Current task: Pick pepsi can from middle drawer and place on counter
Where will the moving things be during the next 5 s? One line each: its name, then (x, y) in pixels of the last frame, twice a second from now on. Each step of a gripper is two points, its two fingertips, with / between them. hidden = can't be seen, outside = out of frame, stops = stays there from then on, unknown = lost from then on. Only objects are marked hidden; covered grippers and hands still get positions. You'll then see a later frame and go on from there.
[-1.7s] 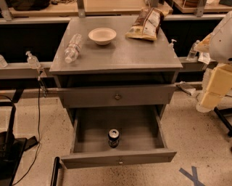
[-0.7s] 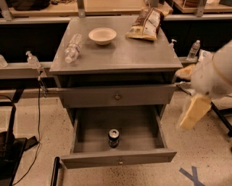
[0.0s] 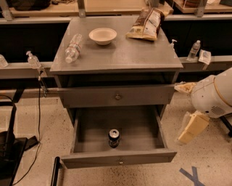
robot gripper: (178, 142)/(175, 87) (157, 137)/(158, 87) (136, 133)/(141, 86) (122, 129)/(130, 86) (121, 130)/(129, 88) (120, 135)/(131, 97) (120, 140)/(131, 106) (118, 143)/(128, 114) (112, 138)/(116, 122) (110, 143)/(116, 120) (109, 148)/(116, 119)

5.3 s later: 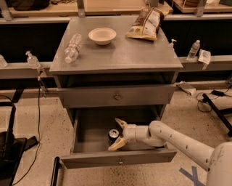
blue pepsi can: (114, 138) (114, 138) (115, 138) (117, 136) (121, 130) (126, 122) (132, 110) (134, 101) (134, 98) (137, 88) (138, 79)
robot gripper: (109, 149)/(116, 119) (107, 144)/(112, 123) (108, 140)/(111, 126) (111, 136)/(113, 125) (115, 129)/(117, 118) (120, 121)/(122, 109) (125, 109)/(128, 97) (127, 100)/(129, 88) (128, 96)/(130, 84) (130, 85)/(132, 73) (133, 74)/(133, 62)

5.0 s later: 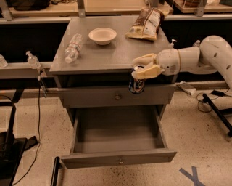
blue pepsi can: (138, 79) (140, 68) (145, 59) (148, 55) (150, 52) (154, 50) (156, 50) (155, 50) stops
robot gripper: (133, 74)/(133, 62) (135, 62)/(136, 51) (139, 52)/(140, 42) (142, 48)/(144, 39) (144, 43)/(147, 35) (146, 41)/(150, 33) (148, 41)/(152, 33) (147, 42)/(152, 33) (147, 43)/(155, 30) (146, 45)/(158, 28) (148, 43)/(160, 22)

